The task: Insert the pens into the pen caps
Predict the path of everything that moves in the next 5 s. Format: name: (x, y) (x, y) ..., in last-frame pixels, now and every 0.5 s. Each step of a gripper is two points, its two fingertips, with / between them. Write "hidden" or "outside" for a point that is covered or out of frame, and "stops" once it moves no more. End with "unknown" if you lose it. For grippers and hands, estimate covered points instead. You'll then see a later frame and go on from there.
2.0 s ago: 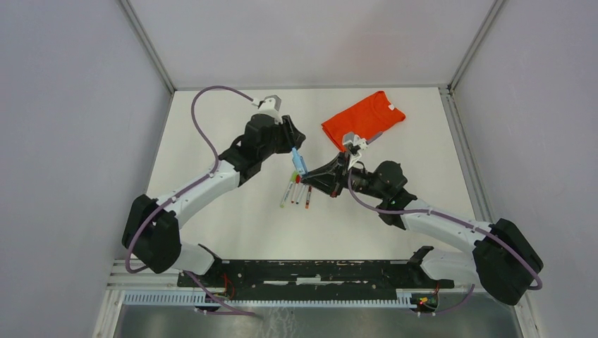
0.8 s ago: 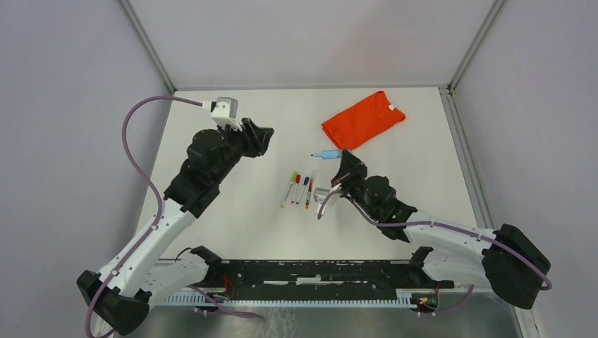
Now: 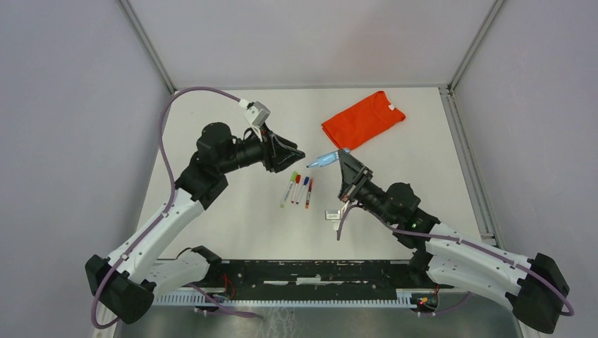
robot's left gripper: (298, 146)/(305, 154) (309, 161)/(312, 170) (313, 171)/(314, 175) (313, 175)/(313, 177) (312, 175)/(313, 178) (312, 175)/(313, 179) (313, 176)/(313, 178) (313, 170)/(314, 175) (308, 163)/(310, 170) (306, 160)/(309, 167) (305, 155)/(308, 162)

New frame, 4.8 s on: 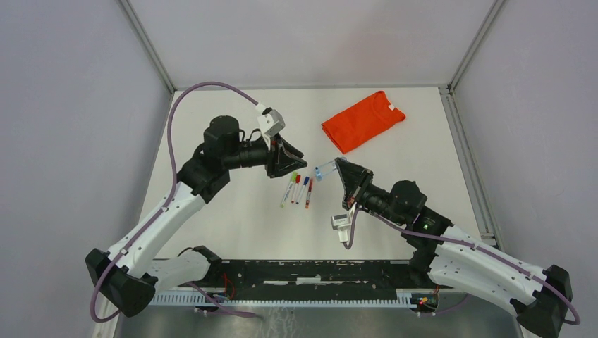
light blue highlighter: (324, 170) (323, 170) (321, 162) (324, 138) (324, 145) (318, 160) (312, 168) (311, 166) (313, 167) (313, 162) (306, 150)
robot's left gripper: (304, 156)/(307, 163) (307, 160)/(309, 169) (297, 152)/(301, 163) (280, 126)/(290, 136) (304, 153)/(307, 167) (306, 163)/(306, 179) (310, 169)/(308, 185) (313, 181)/(310, 191) (313, 183)/(312, 188) (316, 180)/(316, 184) (306, 160)/(307, 163)
robot's right gripper: (335, 161)/(335, 161) (334, 161)/(334, 161) (333, 153)/(333, 153) (339, 133)/(339, 133) (338, 139)/(338, 138) (327, 150)/(327, 150) (321, 154)/(321, 154) (324, 150)/(324, 150) (324, 154)/(324, 153) (329, 154)/(330, 149) (345, 156)/(348, 146)

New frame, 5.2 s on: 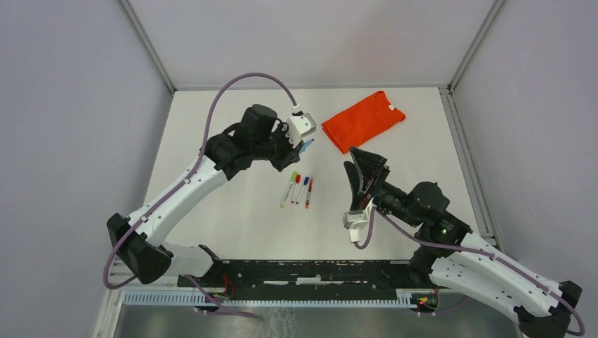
light blue highlighter: (304, 147) (283, 146) (283, 154) (289, 163) (295, 166) (293, 168) (291, 170) (290, 170) (290, 168) hidden (318, 159)
robot's left gripper: (297, 156)/(299, 159) (271, 163)/(271, 166) (263, 148)/(263, 152) (284, 146)/(284, 149) (293, 149)/(292, 151) (291, 151)/(289, 153) (286, 152)/(284, 153) (284, 152)/(281, 154) (283, 152)/(281, 154) (292, 148)/(276, 157) (278, 128)/(280, 153)
robot's right gripper: (344, 162)/(348, 148) (351, 165)/(361, 149) (333, 193)/(342, 171) (318, 188)/(329, 164) (301, 172)/(313, 151) (290, 174)/(299, 153) (295, 174)/(300, 156) (289, 171)/(292, 162) (289, 168)/(289, 166) (290, 165)/(290, 165) (315, 166)/(315, 166)

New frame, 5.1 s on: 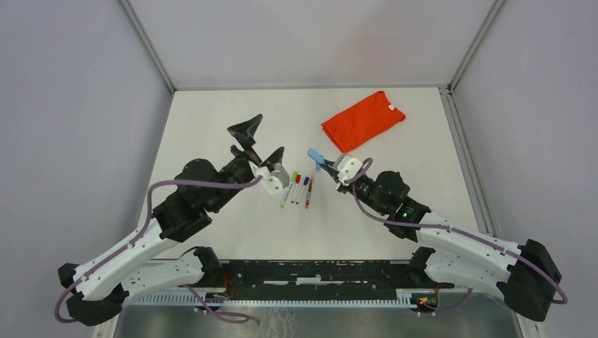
light blue highlighter: (318, 159) (326, 140) (326, 128) (322, 126) (319, 128) (319, 138) (319, 152) (314, 157) (317, 165) stops
robot's left gripper: (265, 117)/(284, 145) (282, 105)/(308, 113) (307, 115)/(322, 116) (321, 120)/(329, 122) (321, 121)/(323, 122) (314, 122)/(317, 123) (319, 138)/(321, 140) (317, 147)/(318, 150) (319, 154)/(320, 158) (320, 160)/(320, 164) (319, 161)/(319, 165)
robot's right gripper: (322, 161)/(322, 161) (330, 144)/(330, 144) (328, 132)/(328, 132) (323, 130)/(323, 130) (322, 132)/(322, 132) (321, 150)/(335, 136) (322, 172)/(333, 151) (316, 179)/(321, 159) (314, 182)/(317, 164) (313, 185)/(313, 171) (310, 181)/(310, 177)

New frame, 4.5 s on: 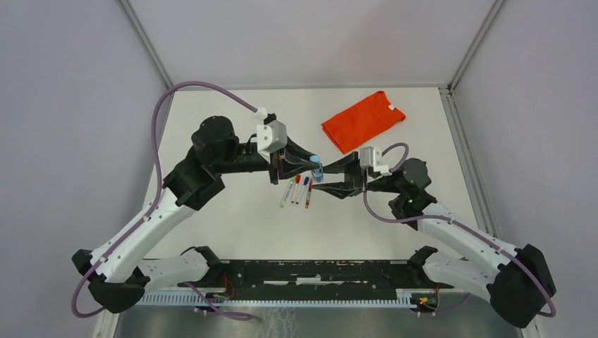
light blue highlighter: (317, 168) (315, 168) (315, 167) (315, 165) (314, 153) (313, 141) (315, 143) (325, 152) (334, 172) (329, 188) (323, 192)
robot's left gripper: (320, 160)/(320, 164) (318, 161)/(319, 166) (318, 162)/(319, 166) (319, 161)/(320, 165) (318, 148)/(318, 152) (321, 139)/(321, 143) (322, 139)/(322, 143) (313, 129)/(323, 152) (282, 123)/(304, 139) (270, 129)/(295, 142) (270, 131)/(294, 144)
robot's right gripper: (313, 185)/(313, 171) (310, 181)/(310, 177) (310, 178)/(309, 174) (309, 176)/(309, 172) (307, 162)/(307, 158) (309, 151)/(309, 147) (311, 151)/(311, 148) (322, 163)/(323, 160) (331, 185)/(332, 184) (324, 200)/(326, 200) (318, 205)/(320, 205)

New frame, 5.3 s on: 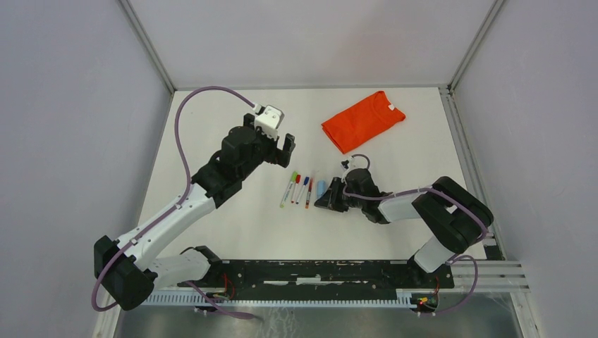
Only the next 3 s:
robot's left gripper: (269, 131)/(294, 144) (267, 130)/(292, 142) (263, 129)/(289, 141) (250, 129)/(278, 135) (221, 152)/(250, 150) (218, 153)/(246, 149) (215, 152)/(244, 148)
robot's right gripper: (315, 203)/(318, 204) (314, 199)/(319, 201) (324, 198)/(335, 197) (342, 172)/(359, 165) (363, 152)/(392, 141) (368, 149)/(399, 139) (368, 150)/(398, 142)

